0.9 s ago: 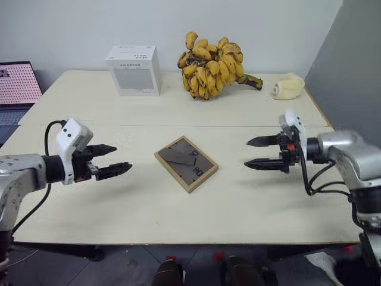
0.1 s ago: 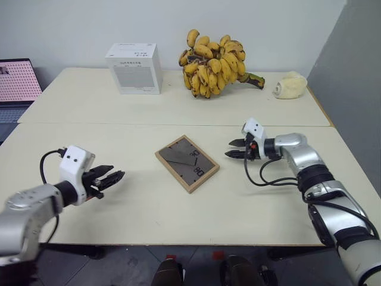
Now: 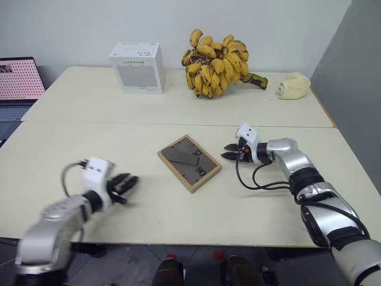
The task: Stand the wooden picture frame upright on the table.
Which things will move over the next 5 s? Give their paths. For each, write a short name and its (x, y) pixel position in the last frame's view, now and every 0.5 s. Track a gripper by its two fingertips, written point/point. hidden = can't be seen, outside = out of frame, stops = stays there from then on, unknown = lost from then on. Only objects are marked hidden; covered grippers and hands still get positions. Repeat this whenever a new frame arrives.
wooden picture frame: (186, 164) (197, 170) (204, 175) (203, 175) (203, 175) (192, 171) (181, 168) (170, 161) (168, 155) (167, 158) (165, 161)
left gripper: (131, 174)/(139, 178) (162, 178)/(166, 182) (181, 186)/(182, 187) (176, 184)/(178, 184) (176, 181)/(179, 179) (177, 182)/(180, 179) (177, 183)/(181, 179) (174, 180)/(177, 175) (171, 174)/(175, 170) (169, 178)/(173, 174) (168, 180)/(171, 176)
right gripper: (224, 147)/(220, 155) (224, 167)/(222, 172) (226, 177)/(226, 179) (227, 173)/(227, 175) (223, 172)/(222, 173) (221, 169)/(220, 170) (220, 166)/(219, 167) (211, 147)/(208, 155) (184, 134)/(177, 152) (176, 141)/(168, 163) (171, 143)/(164, 166)

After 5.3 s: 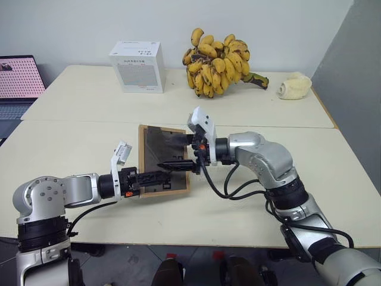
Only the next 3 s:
wooden picture frame: (164, 161) (168, 163) (174, 163) (178, 162) (187, 159) (194, 142) (189, 134)
left gripper: (167, 180)/(171, 176) (170, 182)/(174, 178) (175, 181)/(179, 177) (179, 179)/(183, 175) (170, 167)/(173, 159) (146, 146)/(155, 142) (137, 142)/(157, 153)
right gripper: (165, 141)/(157, 165) (172, 140)/(169, 161) (177, 136)/(180, 154) (182, 136)/(185, 149) (192, 140)/(193, 147) (199, 138)/(199, 146) (192, 145)/(189, 153)

